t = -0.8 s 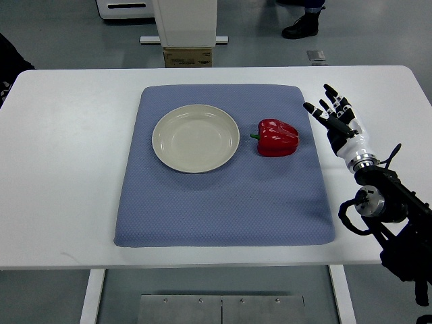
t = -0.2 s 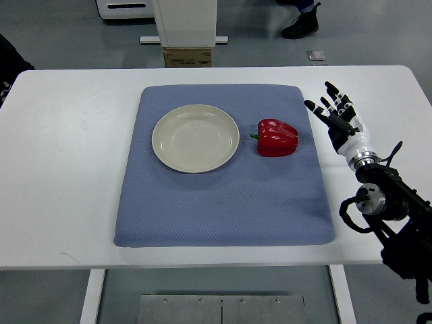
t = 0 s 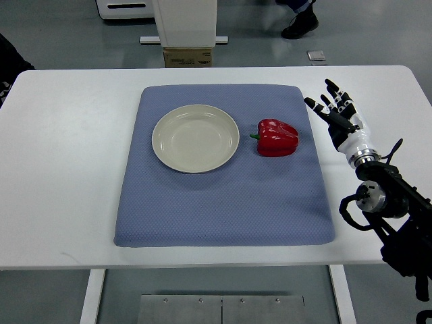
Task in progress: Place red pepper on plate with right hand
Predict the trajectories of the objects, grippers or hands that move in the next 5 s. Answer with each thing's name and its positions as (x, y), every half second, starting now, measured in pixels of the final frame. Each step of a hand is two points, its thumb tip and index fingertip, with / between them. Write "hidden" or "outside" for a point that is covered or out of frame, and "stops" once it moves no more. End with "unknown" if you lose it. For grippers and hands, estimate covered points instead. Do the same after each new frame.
red bell pepper: (277, 138) (277, 138) (277, 138) (277, 138) (277, 138) (277, 138) (277, 138) (277, 138) (276, 139) (273, 136) (256, 115)
right robot hand: (305, 100)/(326, 80) (304, 99)/(325, 79) (304, 99)/(325, 79) (301, 99)/(321, 79) (291, 93)/(311, 69) (278, 103)/(291, 71) (265, 127)/(267, 87) (263, 146)/(259, 103) (265, 158)/(258, 118) (262, 154)/(256, 119) (244, 133)/(239, 97)

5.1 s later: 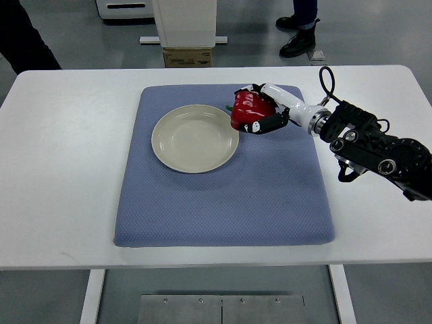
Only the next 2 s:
red bell pepper: (252, 111) (214, 119) (198, 127) (207, 139) (209, 144)
right robot hand: (240, 128)/(235, 92) (203, 137)/(195, 101) (186, 145)/(179, 109) (194, 151)/(188, 111) (197, 136)/(197, 93)

